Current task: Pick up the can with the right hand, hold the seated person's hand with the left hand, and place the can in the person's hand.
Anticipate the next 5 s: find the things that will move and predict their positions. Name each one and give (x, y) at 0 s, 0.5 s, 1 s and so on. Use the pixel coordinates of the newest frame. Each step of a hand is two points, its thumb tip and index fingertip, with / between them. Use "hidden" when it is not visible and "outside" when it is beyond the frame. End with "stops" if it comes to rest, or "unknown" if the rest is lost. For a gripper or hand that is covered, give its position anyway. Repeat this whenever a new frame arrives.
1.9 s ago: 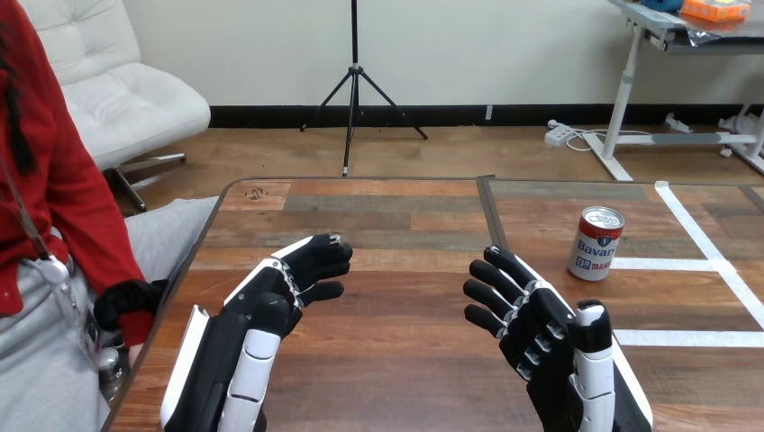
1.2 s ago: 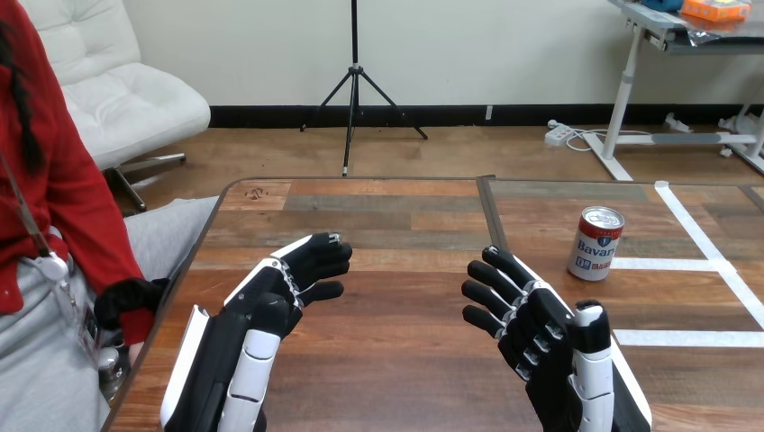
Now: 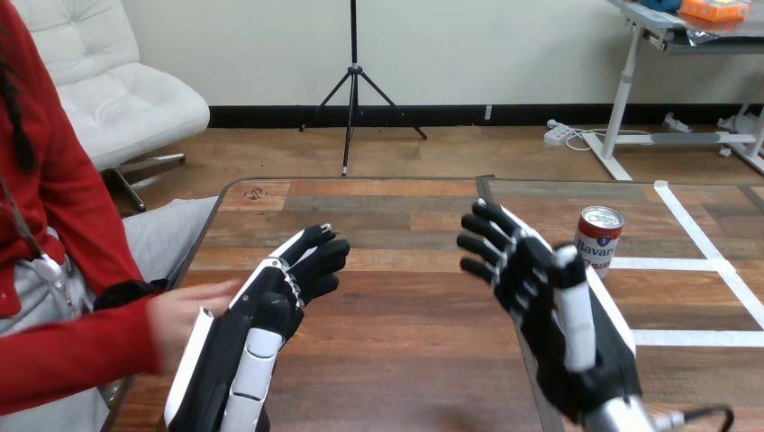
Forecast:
left robot hand: (273, 300)/(331, 229) (275, 298)/(332, 230) (276, 298)/(334, 233) (277, 298)/(335, 234) (277, 298)/(336, 234) (277, 296)/(338, 235) (276, 291)/(338, 229) (274, 286)/(340, 225) stops
right robot hand: (565, 251)/(475, 205) (560, 205)/(476, 169) (561, 160)/(486, 134) (565, 122)/(493, 109) (565, 95)/(511, 97) (567, 83)/(532, 91) (572, 76)/(556, 89) (573, 74)/(576, 86) (572, 72)/(590, 84) (567, 79)/(595, 91) (556, 109)/(601, 108)
person's right hand: (238, 284)/(257, 308) (281, 298)/(303, 317) (291, 298)/(320, 311) (286, 298)/(308, 313) (286, 298)/(307, 313) (286, 298)/(308, 312) (289, 296)/(315, 309) stops

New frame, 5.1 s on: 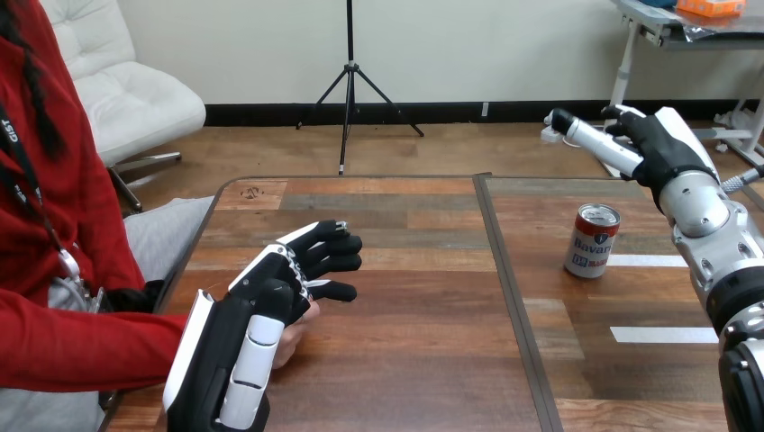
right robot hand: (554, 116)/(603, 112) (546, 147)/(602, 121) (544, 166)/(608, 124) (547, 173)/(616, 130) (547, 188)/(617, 143) (548, 203)/(619, 157) (546, 219)/(617, 171) (543, 231)/(611, 182) (543, 239)/(608, 191) (544, 243)/(603, 197) (546, 257)/(598, 203)

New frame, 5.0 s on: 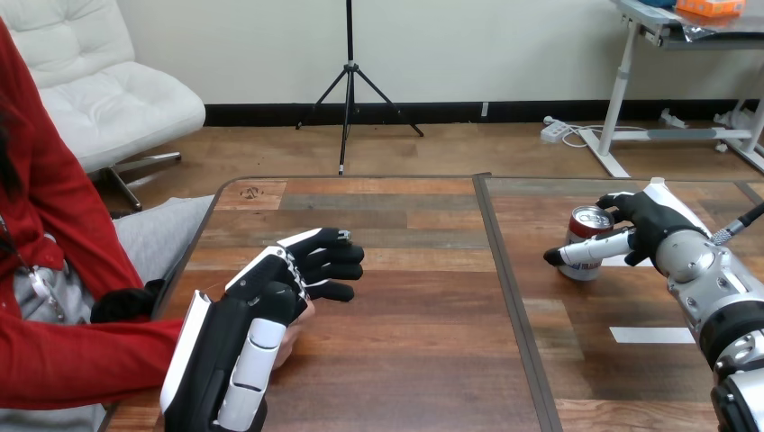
red and white beer can: (585, 243) (584, 245) (584, 245) (583, 245) (582, 246) (579, 249) (577, 252) stops
left robot hand: (278, 290)/(350, 235) (283, 291)/(352, 241) (284, 291)/(355, 242) (284, 291)/(356, 244) (285, 292)/(358, 247) (285, 292)/(360, 252) (283, 291)/(359, 258) (282, 291)/(358, 264) (282, 291)/(357, 270) stops
right robot hand: (546, 257)/(598, 203) (548, 259)/(594, 202) (551, 263)/(593, 203) (552, 264)/(593, 203) (552, 263)/(590, 205) (553, 263)/(589, 208) (554, 263)/(587, 212) stops

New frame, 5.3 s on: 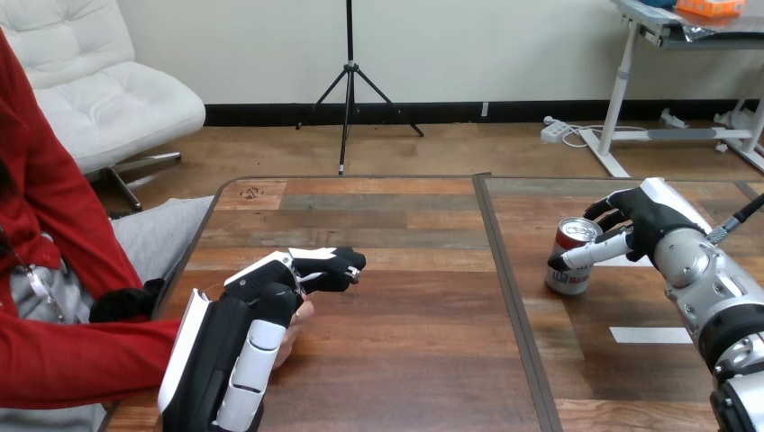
red and white beer can: (573, 257) (573, 257) (573, 257) (573, 257) (572, 257) (570, 259) (570, 262) (570, 268) (571, 274) stops
left robot hand: (279, 291)/(356, 276) (278, 291)/(356, 276) (277, 291)/(355, 277) (275, 290)/(352, 279) (272, 290)/(349, 279) (269, 290)/(346, 278) (265, 289)/(342, 278) (261, 287)/(336, 277) (257, 285)/(331, 277) (254, 284)/(326, 276) (252, 283)/(323, 276)
right robot hand: (550, 263)/(585, 216) (546, 263)/(584, 214) (544, 263)/(582, 214) (540, 269)/(577, 215) (539, 274)/(574, 217) (539, 278)/(571, 221) (539, 278)/(568, 225) (539, 277)/(564, 231) (540, 274)/(560, 236) (536, 270)/(558, 237) (533, 267)/(554, 237)

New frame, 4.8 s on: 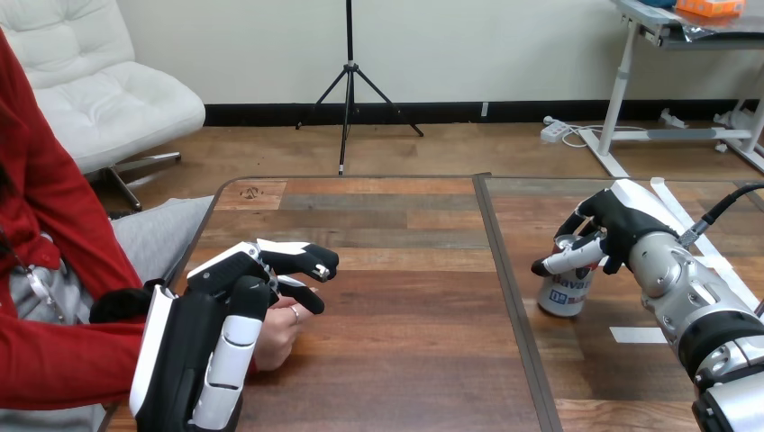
right robot hand: (534, 267)/(556, 237) (531, 266)/(552, 237) (531, 266)/(552, 237) (530, 273)/(552, 241) (530, 279)/(552, 244) (529, 284)/(551, 247) (527, 285)/(550, 248) (525, 286)/(549, 249) (526, 289)/(550, 251) (526, 291)/(551, 253) (530, 292)/(557, 250)

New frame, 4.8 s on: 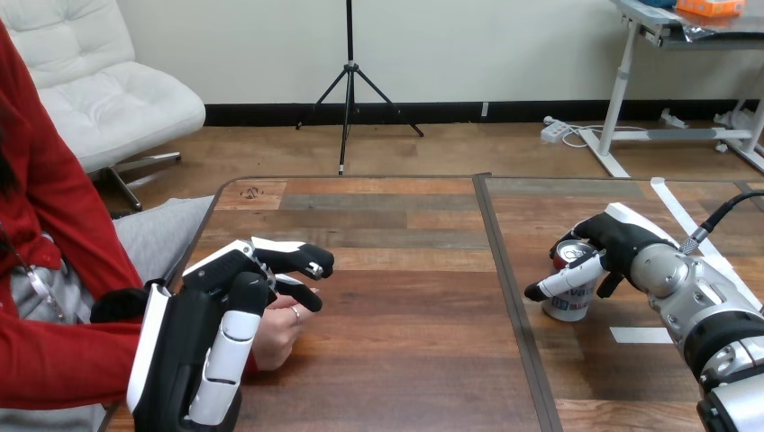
right robot hand: (526, 292)/(552, 254) (536, 291)/(566, 243) (540, 290)/(570, 243) (543, 289)/(574, 243) (547, 289)/(575, 242) (557, 283)/(579, 239) (556, 279)/(577, 237) (555, 276)/(575, 236) (554, 272)/(573, 235) stops

